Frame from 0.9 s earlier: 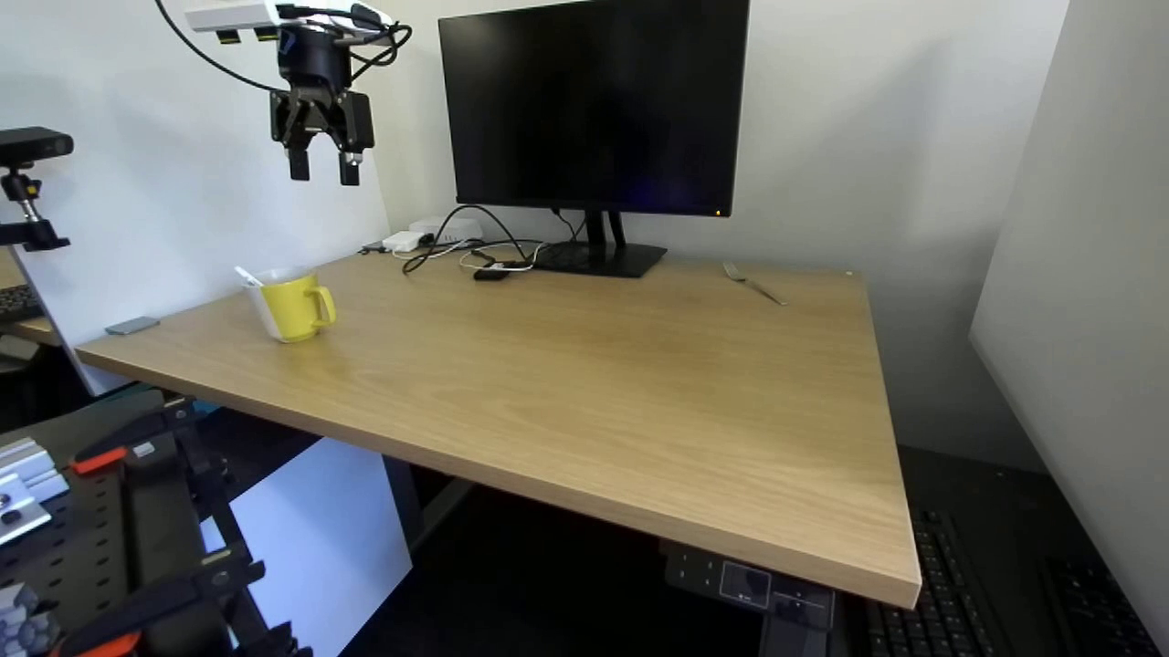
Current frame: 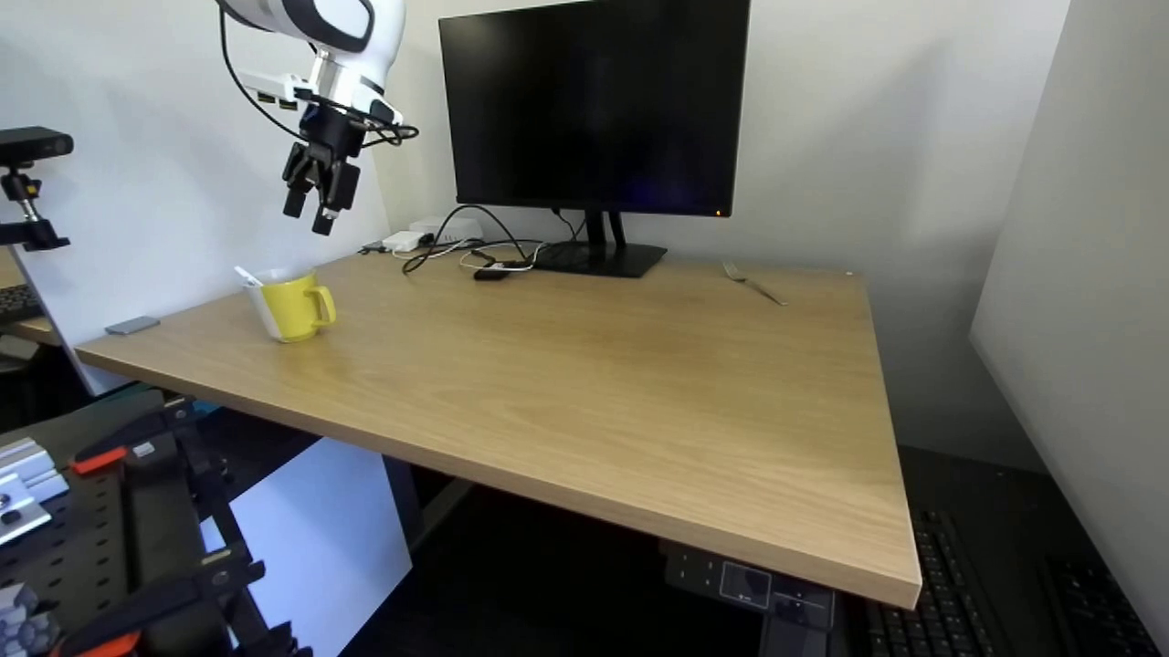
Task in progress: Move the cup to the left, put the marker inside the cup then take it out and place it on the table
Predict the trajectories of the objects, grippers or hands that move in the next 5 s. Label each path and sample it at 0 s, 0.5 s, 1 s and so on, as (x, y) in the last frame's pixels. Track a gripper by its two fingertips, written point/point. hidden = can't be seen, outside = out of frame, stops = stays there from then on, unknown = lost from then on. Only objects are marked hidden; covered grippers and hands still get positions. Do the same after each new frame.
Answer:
gripper: (322, 233)/(293, 216) (310, 253)/(291, 232) (287, 257)/(277, 237) (270, 253)/(264, 234) (256, 252)/(251, 234) (235, 262)/(231, 243) (219, 273)/(215, 255) (214, 281)/(210, 264) (227, 289)/(221, 273) (226, 294)/(221, 285) (222, 293)/(220, 291)

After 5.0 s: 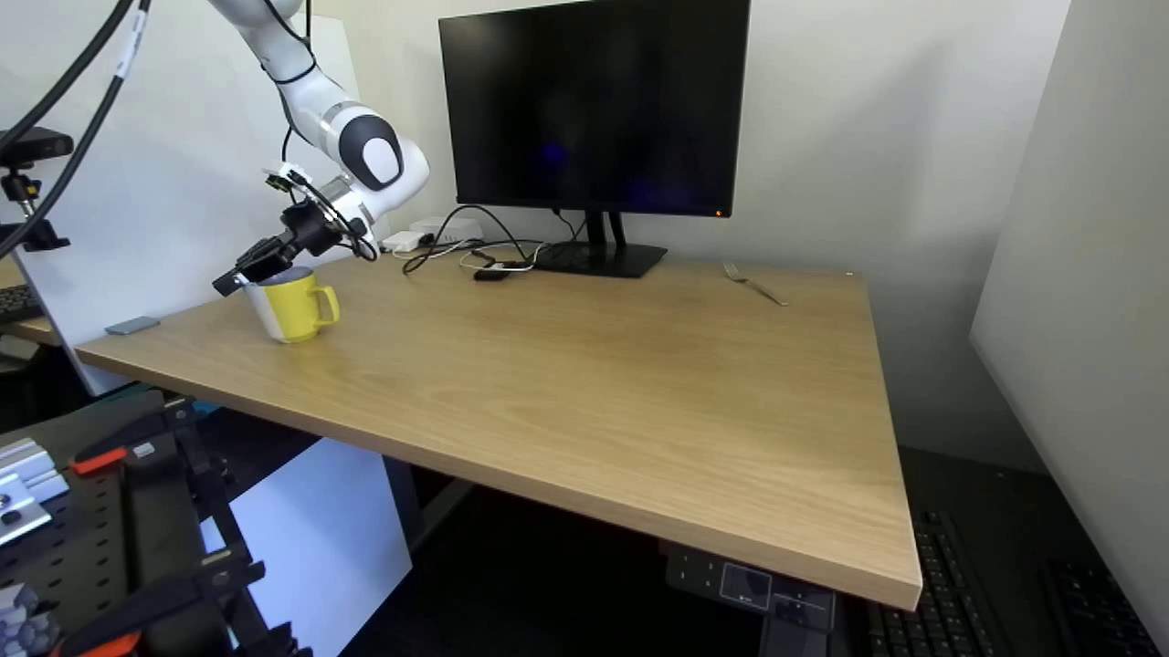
white marker with black cap: (276, 301) (279, 285) (278, 266) (262, 231) (250, 193) (279, 184) (346, 208) (394, 223) (438, 240) (458, 284) (459, 319)
gripper: (222, 293)/(220, 291) (225, 286)/(224, 284) (226, 258)/(224, 257) (199, 213)/(198, 212) (177, 174)/(176, 173) (216, 176)/(215, 176) (292, 215)/(290, 215) (348, 248)/(346, 248) (398, 263)/(395, 261) (425, 318)/(420, 316) (439, 340)/(427, 334)

